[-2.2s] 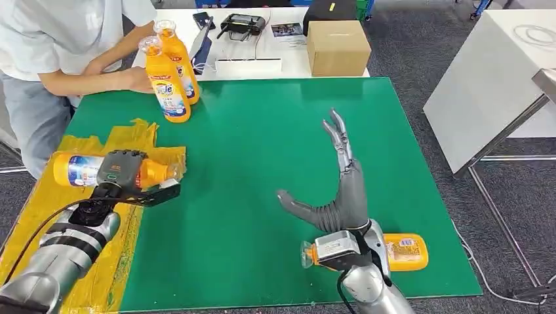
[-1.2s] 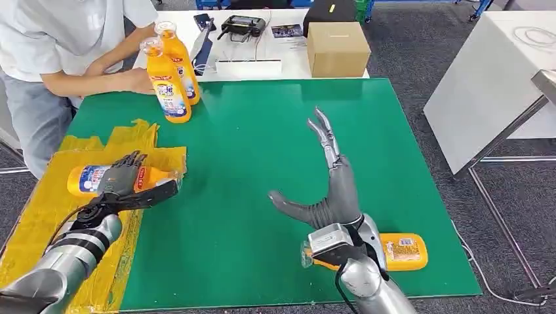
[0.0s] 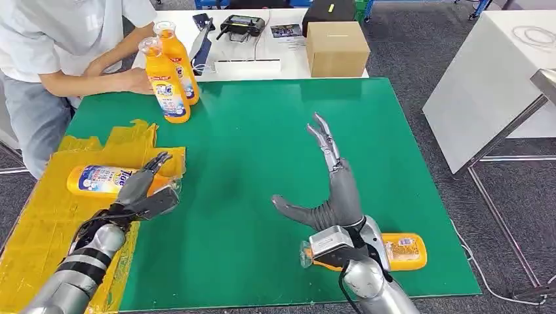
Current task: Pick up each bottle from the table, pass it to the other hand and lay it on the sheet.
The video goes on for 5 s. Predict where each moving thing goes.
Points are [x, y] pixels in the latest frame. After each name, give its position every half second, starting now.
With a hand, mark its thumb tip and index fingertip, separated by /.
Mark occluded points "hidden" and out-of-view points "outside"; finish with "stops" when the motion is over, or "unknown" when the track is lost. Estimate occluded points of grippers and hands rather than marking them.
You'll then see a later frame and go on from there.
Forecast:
orange detergent bottle: [122, 180] [122, 180] [122, 180] [122, 180] [122, 180] [120, 186] [117, 191] [91, 161] [95, 103] [129, 74] [146, 67]
orange detergent bottle: [367, 252] [367, 252] [367, 252] [367, 252] [367, 252] [367, 252] [367, 252] [367, 252] [366, 250] [363, 245] [367, 236]
left robot hand: [174, 193]/[171, 155] [182, 205]/[172, 154] [201, 210]/[186, 157] [209, 209]/[190, 158] [215, 212]/[196, 160] [218, 212]/[201, 162] [222, 212]/[205, 163] [223, 213]/[207, 164] [224, 214]/[207, 166] stops
right robot hand: [273, 198]/[308, 125] [273, 200]/[306, 128] [287, 231]/[293, 170] [302, 245]/[295, 193] [319, 253]/[308, 200] [335, 255]/[321, 212] [351, 257]/[334, 223] [365, 262]/[347, 226] [373, 268]/[361, 219] [374, 265]/[367, 213] [374, 258]/[375, 217]
human hand on the left: [149, 75]/[156, 88] [149, 75]/[156, 88] [149, 75]/[156, 88] [149, 75]/[156, 88] [149, 75]/[156, 88] [129, 113]/[123, 133] [109, 150]/[90, 178] [78, 149]/[73, 176] [93, 112]/[104, 135] [132, 94]/[145, 109] [150, 89]/[161, 105]

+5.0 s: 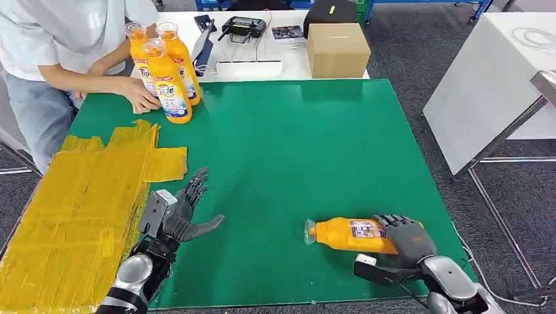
orange detergent bottle: [367, 236] [354, 232] [336, 208] [318, 184] [299, 174] [270, 178] [250, 180] [242, 183] [236, 186] stops
left robot hand: [224, 217]/[208, 169] [223, 221]/[213, 173] [232, 221]/[224, 168] [240, 221]/[235, 163] [248, 221]/[245, 160] [256, 221]/[249, 162] [259, 219]/[247, 160] [257, 214]/[249, 155] [253, 209]/[252, 149] [251, 207]/[251, 150] [251, 205]/[247, 160]
right robot hand: [374, 258]/[375, 217] [365, 252]/[363, 214] [338, 233]/[349, 198] [312, 214]/[336, 182] [291, 207]/[318, 176] [268, 212]/[288, 176] [254, 218]/[268, 177] [247, 222]/[261, 180] [240, 224]/[255, 183] stops
human hand on the left: [150, 89]/[161, 105] [140, 66]/[143, 79] [141, 69]/[146, 82] [141, 72]/[148, 85] stops

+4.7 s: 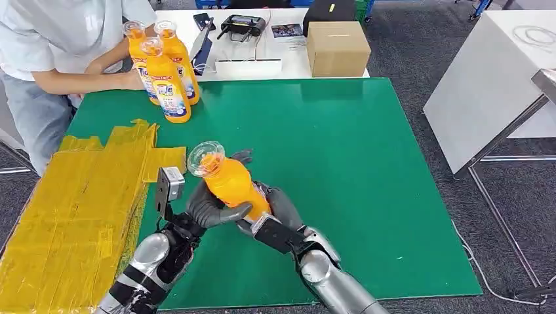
orange detergent bottle: [234, 185] [233, 186] [213, 175] [194, 164] [176, 156] [160, 155] [144, 162] [133, 177] [132, 176] [132, 170] [133, 167]
left robot hand: [251, 206]/[252, 152] [251, 205]/[243, 165] [225, 195]/[218, 154] [198, 185]/[193, 143] [184, 178]/[178, 136] [183, 174]/[176, 138] [167, 175]/[165, 147] [156, 186]/[154, 161] [159, 185]/[155, 152] [166, 180]/[159, 138] [170, 178]/[162, 129]
right robot hand: [238, 222]/[254, 182] [236, 221]/[253, 182] [248, 217]/[271, 168] [259, 212]/[289, 153] [270, 208]/[306, 143] [278, 204]/[318, 138] [277, 199]/[320, 131] [274, 199]/[316, 130] [270, 201]/[310, 131] [267, 203]/[305, 133] [265, 205]/[302, 134]

